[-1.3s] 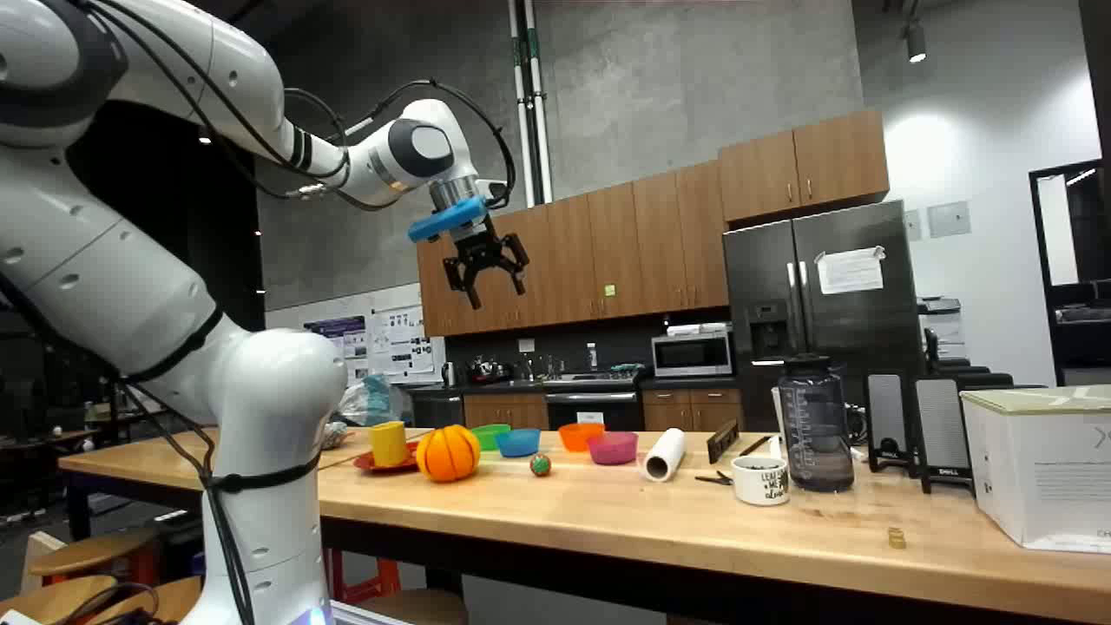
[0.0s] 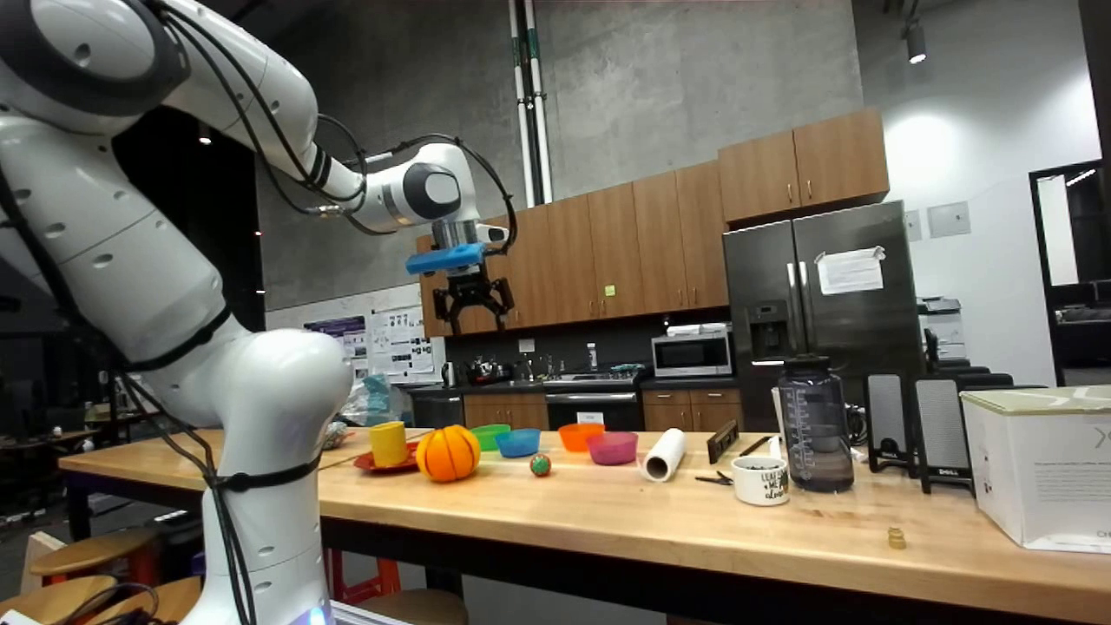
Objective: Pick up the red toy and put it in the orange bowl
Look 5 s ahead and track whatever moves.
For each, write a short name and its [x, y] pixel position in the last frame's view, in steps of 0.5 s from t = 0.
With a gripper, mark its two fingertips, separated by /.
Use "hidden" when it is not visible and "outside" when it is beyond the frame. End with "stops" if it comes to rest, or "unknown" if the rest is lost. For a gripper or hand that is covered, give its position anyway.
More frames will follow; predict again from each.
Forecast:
red toy strawberry with green top: [540, 465] [540, 465] [540, 465] [540, 465] [540, 465] [540, 465] [540, 465] [540, 458] [542, 437] [544, 415] [555, 411]
black robot gripper: [457, 335]/[503, 330] [463, 367]/[510, 361] [475, 398]/[520, 393] [481, 427]/[524, 421] [487, 445]/[531, 440] [503, 455]/[547, 450] [520, 463]/[555, 458] [531, 462]/[555, 458] [534, 441]/[555, 437] [537, 420]/[555, 415] [547, 416]/[565, 411]

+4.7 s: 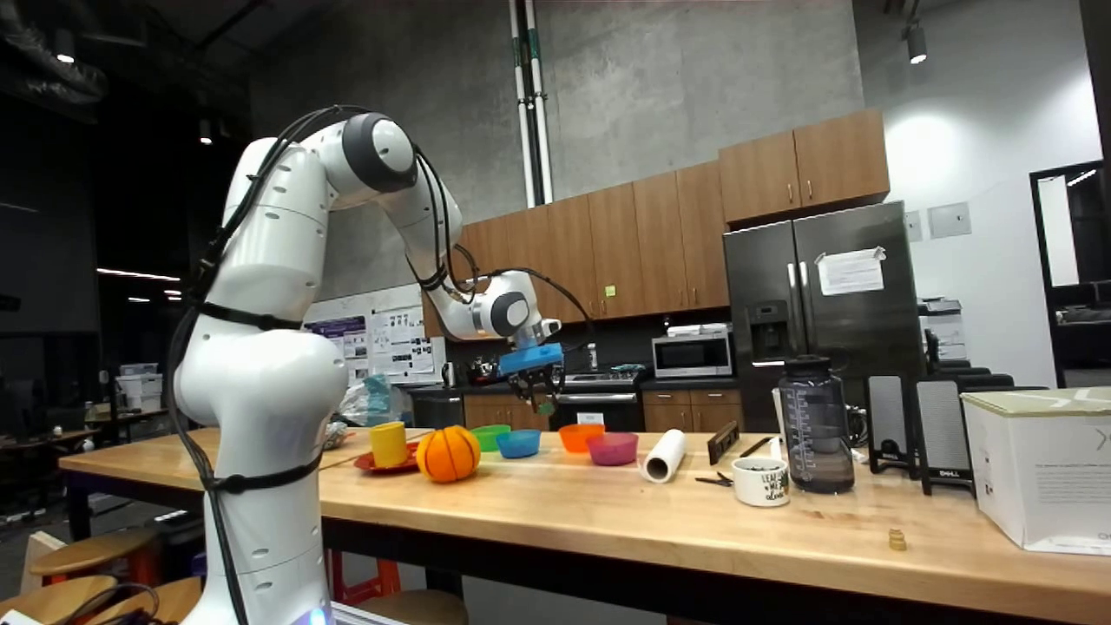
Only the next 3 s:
red toy strawberry with green top: [545, 408] [560, 412] [574, 416] hidden hidden hidden hidden
black robot gripper: [538, 413]/[555, 408] [552, 417]/[570, 412] [566, 421]/[585, 416] [564, 420]/[588, 415] [559, 419]/[589, 412] [554, 417]/[590, 410] [527, 402]/[565, 398]

